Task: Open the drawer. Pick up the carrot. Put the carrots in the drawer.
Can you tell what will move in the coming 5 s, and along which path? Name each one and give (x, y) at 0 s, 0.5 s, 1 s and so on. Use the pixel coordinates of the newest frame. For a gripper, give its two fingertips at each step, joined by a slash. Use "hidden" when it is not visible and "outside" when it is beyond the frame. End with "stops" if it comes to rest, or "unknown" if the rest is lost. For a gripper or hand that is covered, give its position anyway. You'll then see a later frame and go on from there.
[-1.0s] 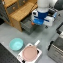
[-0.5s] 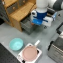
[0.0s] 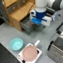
wide gray drawer: (33, 23) (32, 22) (31, 22) (31, 21) (31, 21) (31, 21) (30, 21) (30, 20) (30, 20) (29, 20) (29, 20)
orange toy carrot: (33, 23) (32, 22) (31, 22) (31, 22) (31, 21) (31, 21) (30, 21) (30, 20) (29, 20) (29, 20) (28, 19)
gripper: (36, 25)/(44, 27) (36, 25)/(43, 27) (34, 24)/(41, 27) (34, 23)/(41, 26) (34, 23)/(41, 26) (34, 23)/(41, 26) (34, 23)/(41, 26) (33, 22)/(40, 25) (33, 22)/(40, 25) (32, 22)/(39, 25) (31, 21)/(38, 24)

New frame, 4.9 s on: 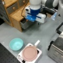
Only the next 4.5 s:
gripper: (32, 21)/(39, 24) (31, 21)/(38, 23) (31, 21)/(38, 23) (31, 20)/(38, 23) (31, 20)/(38, 23) (31, 20)/(38, 23) (33, 21)/(40, 24) (36, 20)/(43, 23) (38, 17)/(47, 19) (39, 14)/(47, 16)

